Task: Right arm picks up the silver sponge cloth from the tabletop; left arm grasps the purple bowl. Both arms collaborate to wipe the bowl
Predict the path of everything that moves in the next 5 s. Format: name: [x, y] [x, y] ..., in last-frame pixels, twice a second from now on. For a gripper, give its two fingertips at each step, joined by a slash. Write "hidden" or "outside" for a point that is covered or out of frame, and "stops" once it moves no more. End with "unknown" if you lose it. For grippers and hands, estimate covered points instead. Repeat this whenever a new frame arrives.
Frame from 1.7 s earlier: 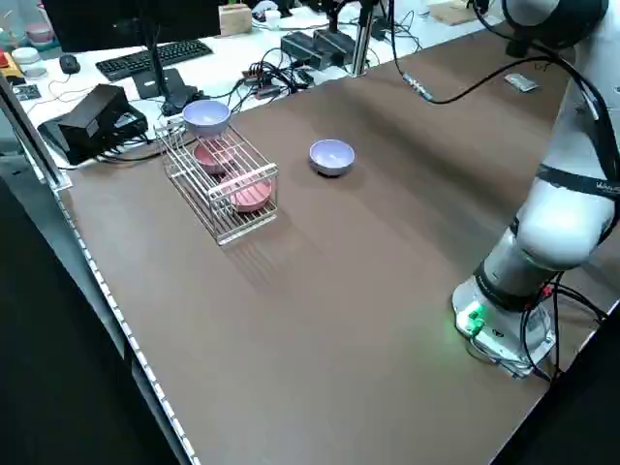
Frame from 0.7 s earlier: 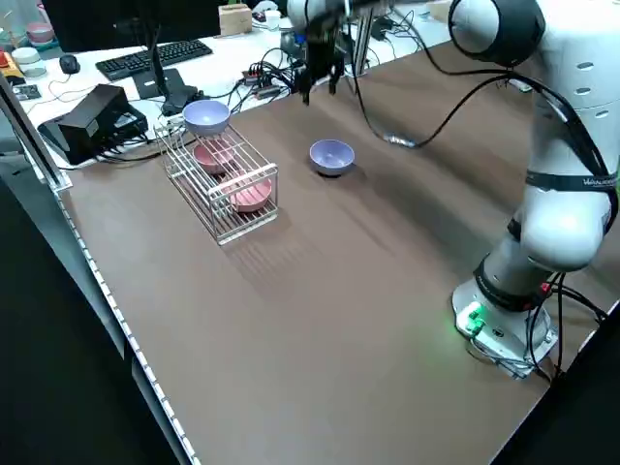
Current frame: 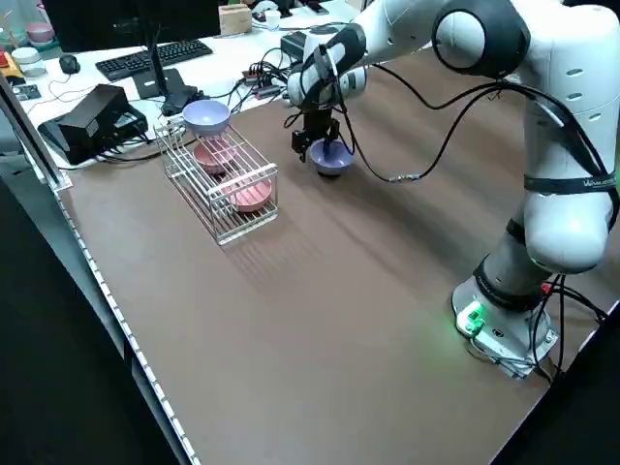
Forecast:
purple bowl: [331, 158] [332, 156] [333, 154] [374, 135] [422, 114] [461, 98] [463, 105] [466, 111] stops
silver sponge cloth: [521, 82] [521, 82] [521, 82] hidden hidden hidden hidden hidden hidden hidden [471, 108]
left gripper: [303, 162]/[327, 153] [309, 161]/[323, 155] [314, 160]/[319, 157] [356, 142]/[360, 139] [404, 122]/[408, 119] [444, 107]/[448, 104] [449, 113]/[453, 110] [453, 119]/[457, 116] stops
right gripper: outside outside outside outside outside [516, 81]/[529, 76] [512, 75]/[521, 72] [508, 71]/[513, 69] [494, 83]/[499, 81] [480, 95]/[485, 93] [470, 105]/[475, 103]

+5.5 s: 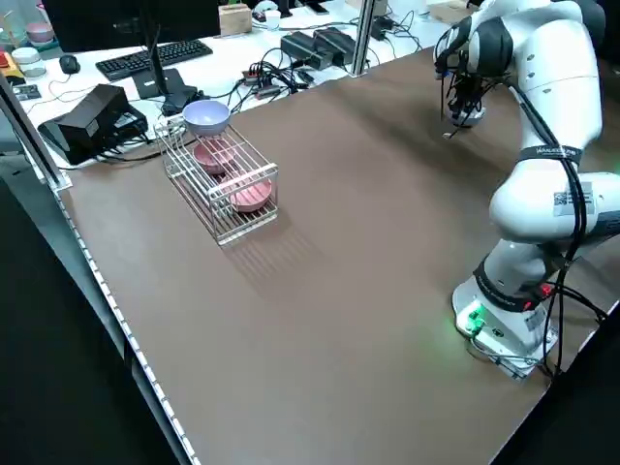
purple bowl: [466, 111] [465, 111] [465, 111] [465, 111] [461, 110] [453, 107] [444, 104] [412, 92] [377, 110] [343, 131] [326, 143]
left gripper: [453, 119]/[457, 116] [453, 119]/[457, 116] [453, 119]/[457, 116] [453, 119]/[457, 116] [449, 117]/[453, 114] [440, 113]/[444, 110] [430, 108]/[434, 106] [396, 95]/[400, 92] [360, 112]/[364, 110] [323, 132]/[328, 129] [303, 138]/[312, 134]
right gripper: [472, 110]/[478, 108] [471, 110]/[477, 108] [471, 109]/[477, 108] [471, 111]/[477, 109] [475, 104]/[481, 102] [487, 84]/[492, 82] [498, 65]/[504, 63] [513, 68]/[519, 66] outside outside outside

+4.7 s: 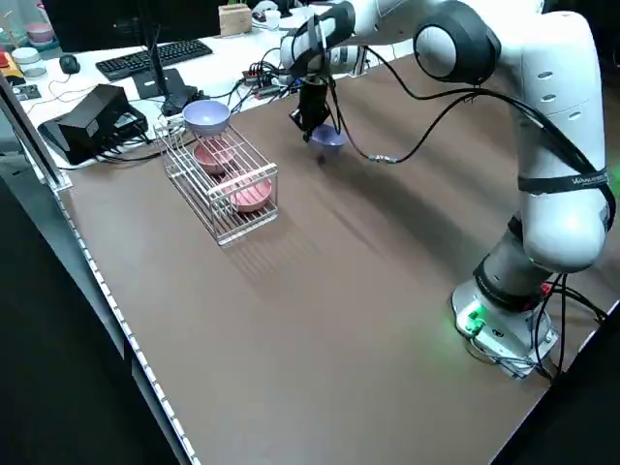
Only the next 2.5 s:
purple bowl: [326, 140] [325, 145] [323, 149] stops
left gripper: [306, 141]/[311, 139] [301, 135]/[314, 131] [296, 128]/[317, 123] [292, 122]/[319, 116] outside outside

